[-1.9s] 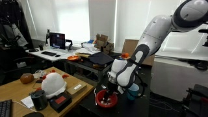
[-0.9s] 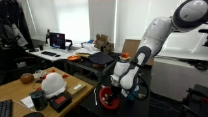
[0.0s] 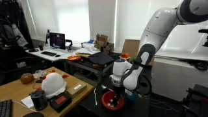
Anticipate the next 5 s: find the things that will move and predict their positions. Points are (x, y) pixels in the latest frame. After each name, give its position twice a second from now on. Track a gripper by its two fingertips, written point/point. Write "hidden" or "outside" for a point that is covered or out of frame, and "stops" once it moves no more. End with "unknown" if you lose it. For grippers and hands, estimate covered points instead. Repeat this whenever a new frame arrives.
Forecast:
gripper: (118, 97)/(115, 105) (118, 98)/(115, 106) (117, 98)/(115, 107) (115, 99)/(114, 108) (113, 100)/(112, 108) (112, 102)/(112, 108) (111, 103)/(111, 104) (111, 103)/(111, 104) (113, 99)/(115, 106) (113, 98)/(115, 109) (114, 99)/(116, 109)

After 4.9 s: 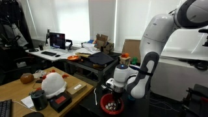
gripper: (113, 99)/(116, 109) (115, 102)/(117, 110) (115, 107)/(116, 109) (116, 107)/(116, 107) (116, 104)/(116, 104) (116, 99)/(116, 101) (112, 98)/(113, 105) (110, 100)/(112, 109) (111, 103)/(112, 112) (112, 103)/(113, 112) (112, 107)/(113, 111)

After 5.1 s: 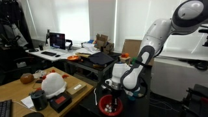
gripper: (113, 108)/(113, 111) (113, 109)/(113, 109) (113, 108)/(113, 108) (113, 101)/(113, 101) (113, 100)/(113, 101) (107, 98)/(108, 104) (108, 95)/(108, 103) (111, 95)/(110, 102) (112, 98)/(111, 105) (113, 103)/(113, 111) (112, 104)/(112, 112)

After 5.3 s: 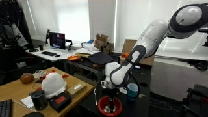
white wrapped candy: (107, 107) (106, 109) (107, 107) (108, 106) (109, 106) (110, 105) (110, 103) (109, 101) (110, 98) (114, 94) (121, 90)
pile of wrapped candies: (110, 109) (109, 110) (109, 109) (110, 108) (110, 107) (111, 106) stops
gripper: (112, 105)/(112, 113) (111, 106)/(111, 114) (112, 104)/(113, 113) (113, 101)/(114, 110) (113, 101)/(114, 109) (113, 104)/(114, 107) (113, 104)/(113, 105) (111, 98)/(111, 100) (112, 95)/(112, 97) (116, 92)/(116, 93) (122, 87)/(122, 88)

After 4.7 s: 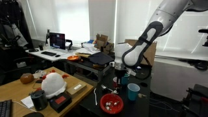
white wrapped candy: (115, 92) (123, 89) (131, 86) (138, 84) (136, 79) (126, 77) (118, 78) (119, 80) (125, 79) (129, 81) (131, 80)
gripper: (118, 89)/(118, 90) (124, 86)/(124, 87) (134, 85)/(134, 86) (144, 82)/(143, 83) (144, 80)/(143, 81) (131, 73)/(130, 73) (122, 77)/(121, 77) (124, 78)/(123, 79) (129, 79)/(128, 79) (135, 80)/(134, 80) (137, 80)/(136, 80)

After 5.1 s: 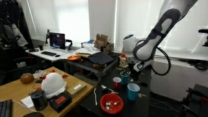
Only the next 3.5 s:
gripper: (137, 80)/(136, 80) (139, 78)/(136, 81) (138, 76)/(131, 82) (129, 76)/(123, 82) (123, 72)/(118, 78) (121, 67)/(117, 72) (122, 61)/(117, 65) (122, 58)/(117, 62)

